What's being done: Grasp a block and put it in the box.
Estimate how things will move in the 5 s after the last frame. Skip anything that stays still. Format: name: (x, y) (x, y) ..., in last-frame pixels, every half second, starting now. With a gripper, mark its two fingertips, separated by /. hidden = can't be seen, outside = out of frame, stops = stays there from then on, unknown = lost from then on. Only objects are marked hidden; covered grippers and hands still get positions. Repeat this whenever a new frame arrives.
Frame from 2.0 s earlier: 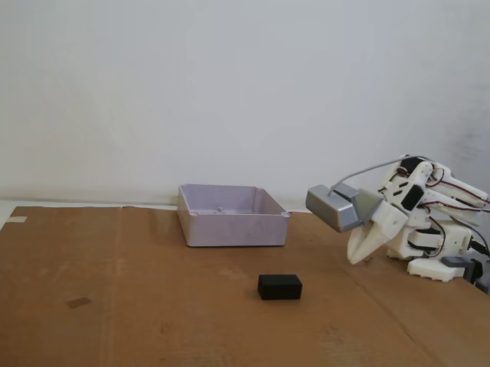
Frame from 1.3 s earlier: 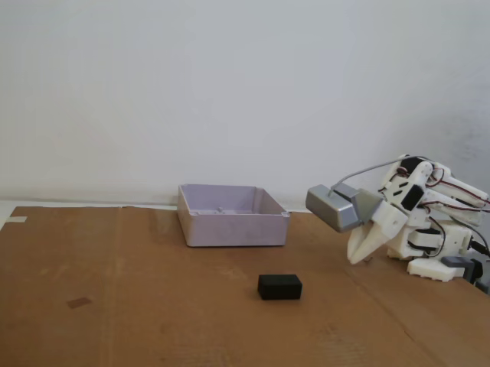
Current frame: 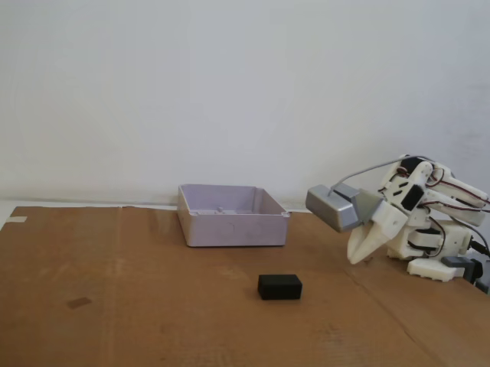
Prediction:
gripper: (347, 260)/(347, 260) (347, 260)/(347, 260) (347, 260)/(347, 260) (334, 249)/(334, 249) (324, 245)/(324, 245) (316, 232)/(316, 232) (306, 238)/(306, 238) (291, 231)/(291, 231) (290, 245)/(290, 245) (286, 251)/(286, 251) (286, 268)/(286, 268)

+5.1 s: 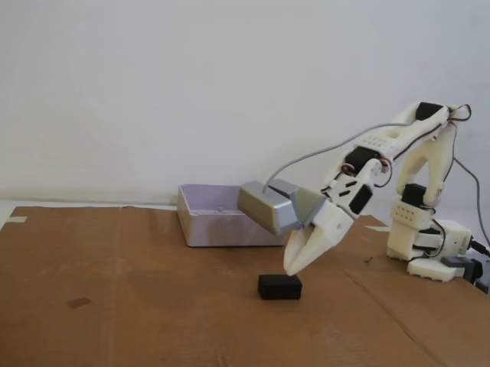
gripper: (283, 269)/(283, 269) (279, 275)/(268, 265) (278, 271)/(247, 242) (280, 269)/(248, 240) (286, 271)/(252, 242) (291, 282)/(256, 259) (286, 289)/(250, 267) (288, 300)/(250, 281) (281, 303)/(243, 284) stops

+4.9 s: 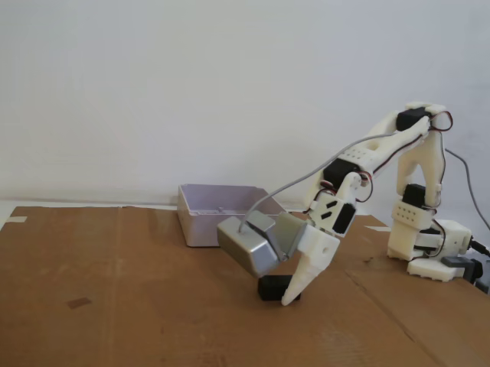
black block: (279, 287) (279, 287) (278, 287) (276, 287) (276, 287) (276, 287) (273, 281) (262, 250) (250, 214) (240, 185) (237, 171)
gripper: (279, 303)/(241, 285) (281, 303)/(241, 284) (281, 303)/(240, 284) (275, 300)/(260, 292) (275, 300)/(260, 292) (274, 299)/(260, 292) (272, 296)/(258, 288) (260, 264)/(247, 253) (246, 220)/(235, 207) (232, 184)/(223, 171) (230, 172)/(223, 160)

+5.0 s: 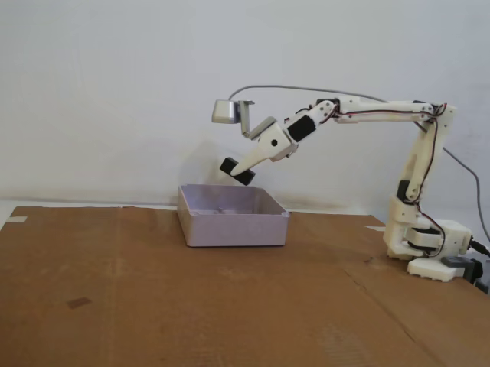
black block: (237, 171) (237, 187) (241, 191) (233, 205) (232, 210) (236, 212) (237, 215) (236, 215) (235, 216) stops
gripper: (230, 172)/(223, 160) (229, 187)/(222, 175) (233, 192)/(226, 182) (227, 207)/(220, 197) (227, 216)/(220, 206) (228, 215)/(221, 206) (228, 218)/(221, 208) (228, 218)/(220, 209) (227, 219)/(214, 203) (228, 219)/(209, 195) (217, 203)/(199, 176)

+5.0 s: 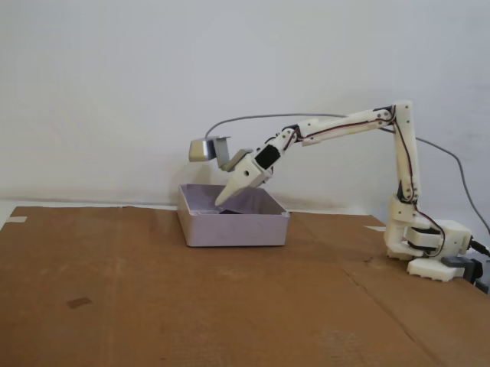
gripper: (217, 203)/(199, 176) (207, 190)/(188, 160) (197, 158)/(179, 124) (193, 149)/(175, 112) (195, 141)/(190, 130) (222, 144)/(219, 138) (245, 150)/(242, 145) (274, 161)/(271, 155) (293, 172)/(293, 172) (308, 189)/(308, 189) (311, 208)/(311, 208)

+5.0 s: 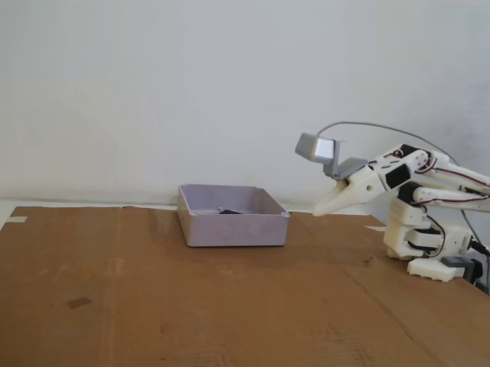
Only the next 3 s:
gripper: (311, 208)/(311, 208) (316, 224)/(316, 224) (320, 230)/(320, 230) (336, 252)/(336, 252) (346, 259)/(346, 259) stops

